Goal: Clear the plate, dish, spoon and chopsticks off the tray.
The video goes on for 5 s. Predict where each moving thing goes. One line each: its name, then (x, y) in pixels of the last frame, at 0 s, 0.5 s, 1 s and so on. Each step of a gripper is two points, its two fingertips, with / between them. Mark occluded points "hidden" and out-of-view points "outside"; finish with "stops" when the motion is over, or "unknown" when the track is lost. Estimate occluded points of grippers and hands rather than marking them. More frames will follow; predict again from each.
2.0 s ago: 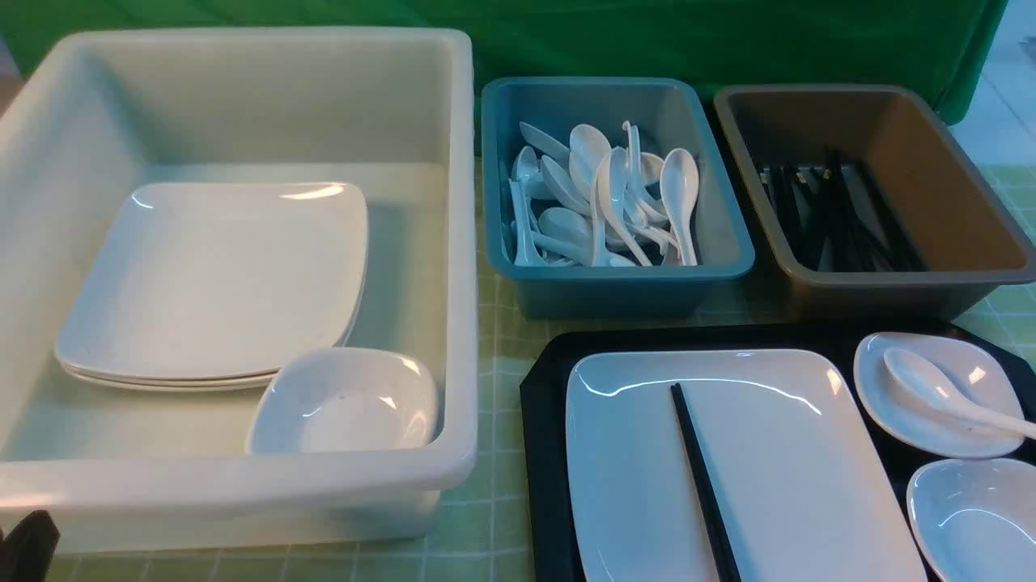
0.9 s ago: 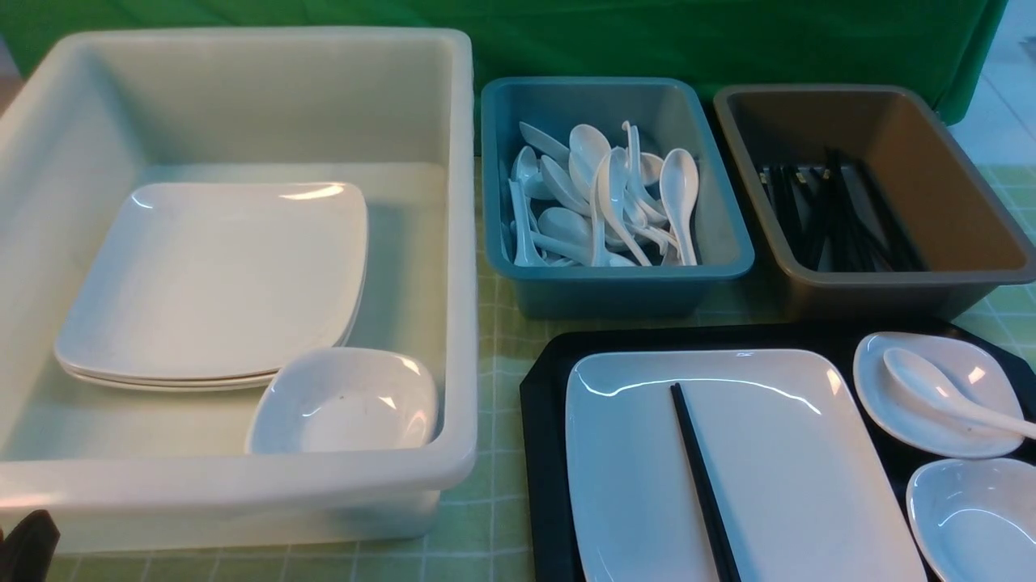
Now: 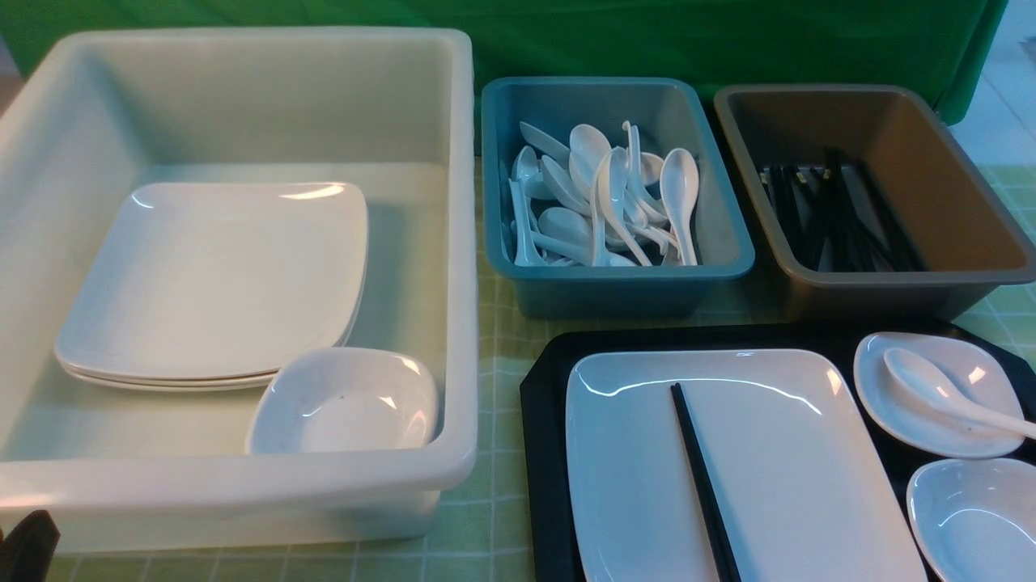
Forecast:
white soup spoon: (952, 398) (952, 398) (952, 398) (952, 398) (952, 398) (951, 398) (953, 393) (944, 343) (809, 181) (696, 117) (645, 183)
robot's right gripper: outside outside outside outside outside outside outside outside (893, 233)/(910, 226) (707, 172)/(721, 168) (729, 183)/(787, 159)

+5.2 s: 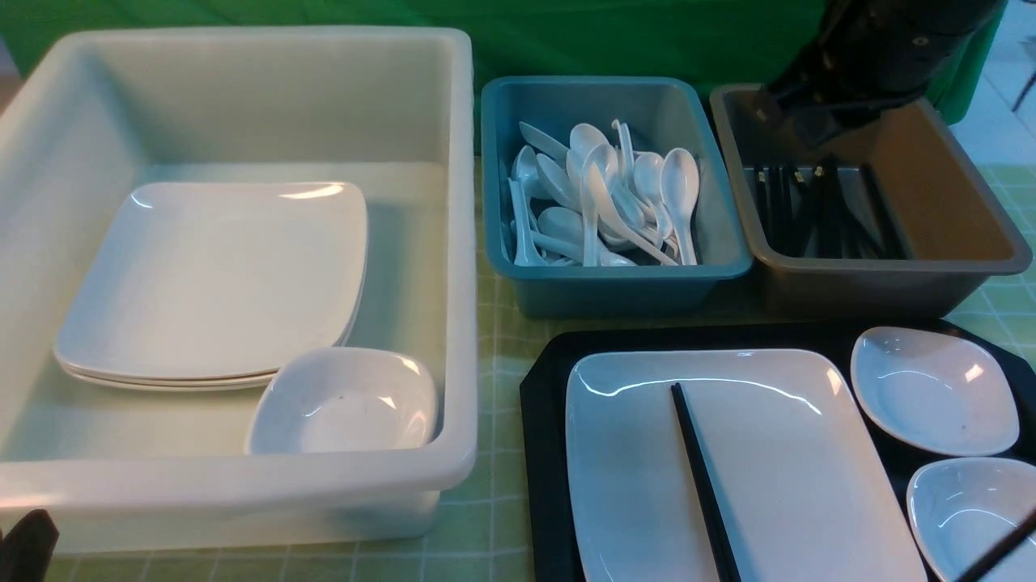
black chopsticks: (706, 488) (706, 488) (706, 488) (706, 488) (706, 488) hidden hidden (826, 348) (826, 302) (826, 225) (826, 213)
robot's right gripper: (808, 136)/(820, 131) (960, 323)/(960, 323) (936, 317)/(937, 317) (977, 296)/(980, 296) (725, 511)/(777, 485) (688, 573)/(747, 548) outside/(727, 580) (733, 537)/(747, 528) (925, 115)/(941, 115) (829, 151)/(864, 151) (1034, 39)/outside

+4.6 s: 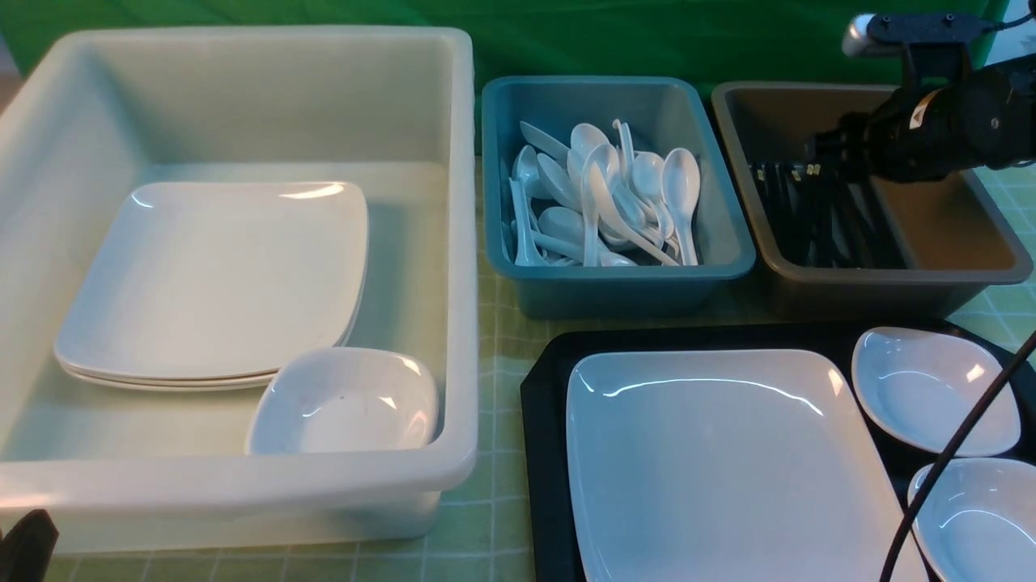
robot's left gripper: outside/(35, 524) outside/(35, 524) outside/(36, 517) outside outside (326, 249)/(326, 249) (549, 356)/(557, 358) (569, 347)/(604, 363) (569, 344)/(601, 361) (567, 369)/(599, 385) (591, 404)/(619, 416)
robot's right gripper: (834, 159)/(875, 159) outside outside outside outside outside outside outside outside stops

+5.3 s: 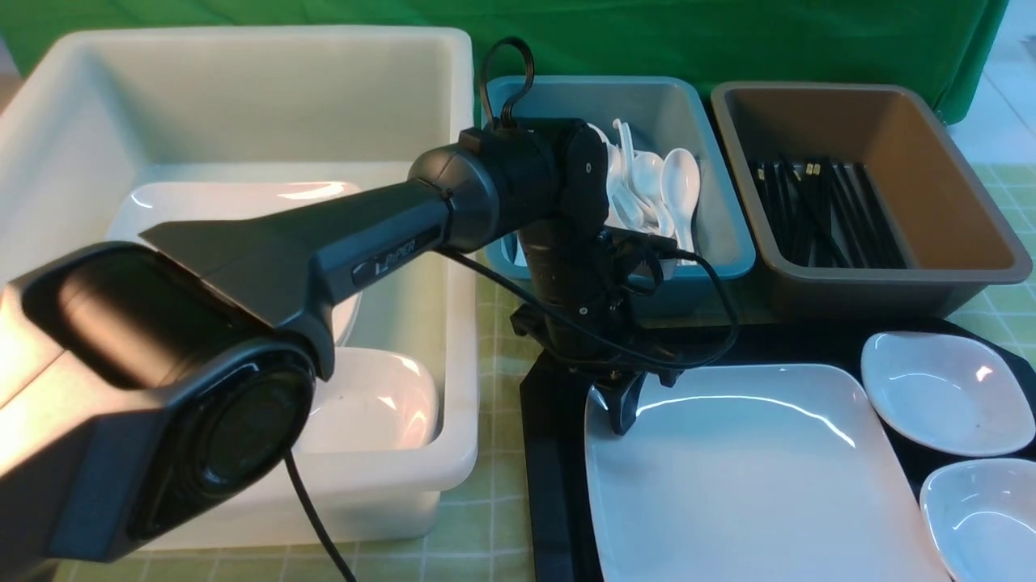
large white square plate: (754, 490) (752, 476) (740, 445) (719, 354) (422, 123) (153, 137) (143, 215) (175, 240) (193, 242) (187, 251) (209, 270)
robot's left gripper: (600, 408)/(629, 419) (615, 416)/(631, 421) (637, 322)/(641, 323) (614, 210)/(616, 210) outside outside outside (28, 273)/(30, 271) (29, 261)/(30, 259) (51, 299)/(55, 291) (58, 346)/(94, 301)

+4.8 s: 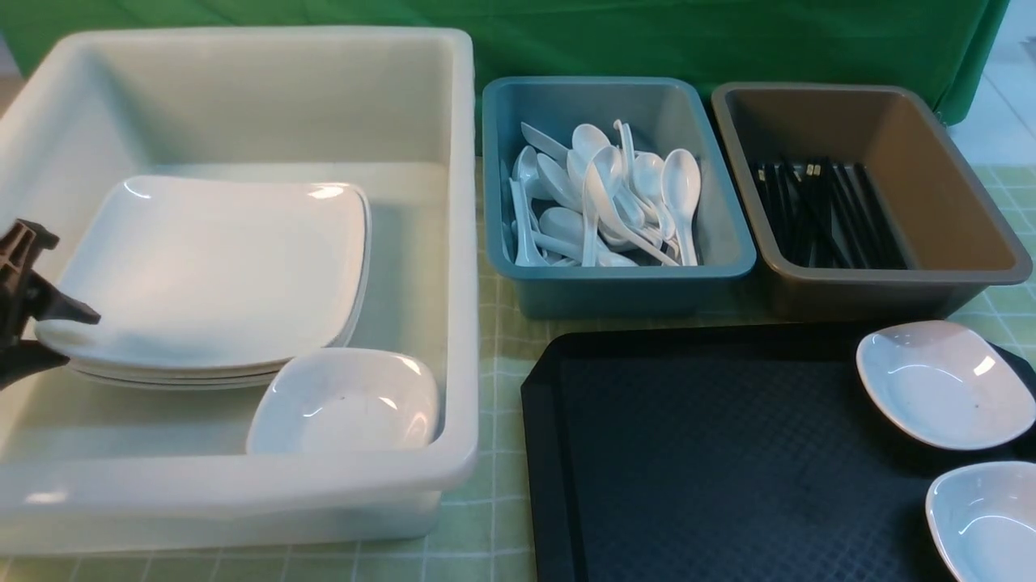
large white square plate: (212, 273) (202, 262) (198, 256) (219, 268) stops
small white dish: (1005, 532) (1005, 532) (1005, 532) (1005, 532) (1005, 532) (1005, 532) (1005, 532) (1005, 532) (1007, 533) (890, 501) (594, 421)
robot's left gripper: (63, 346)/(86, 312) (30, 279)/(78, 237) (16, 302)/(63, 267) (61, 316)/(118, 275) (37, 328)/(97, 293) (295, 269)/(296, 269) (743, 405)/(782, 402) (906, 508)/(972, 509) (923, 519)/(968, 516) (919, 391)/(923, 391) (363, 46)/(367, 46)

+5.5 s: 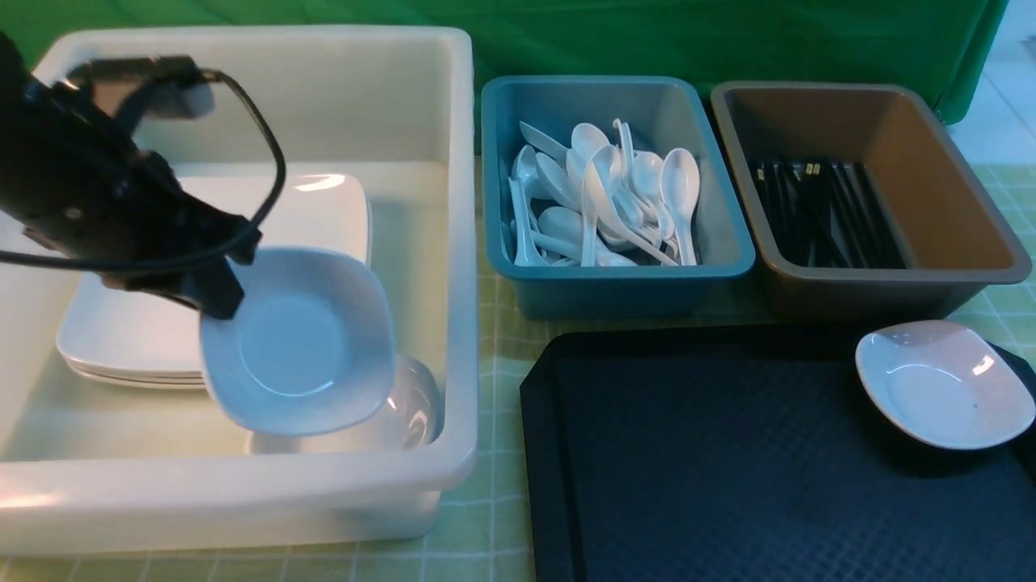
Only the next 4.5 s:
small white dish: (298, 341) (335, 375) (343, 398) stops
robot's left gripper: (230, 298)/(233, 298) (274, 332)/(277, 332) (267, 314)/(299, 319) (263, 271)/(308, 272) (540, 251)/(540, 251) (798, 370)/(806, 370) (714, 374)/(736, 378) (607, 208)/(628, 210) (293, 228)/(314, 229) (202, 277)/(223, 275)
robot's right gripper: outside outside outside outside outside outside outside outside (887, 443)/(934, 420) (891, 442)/(923, 420)

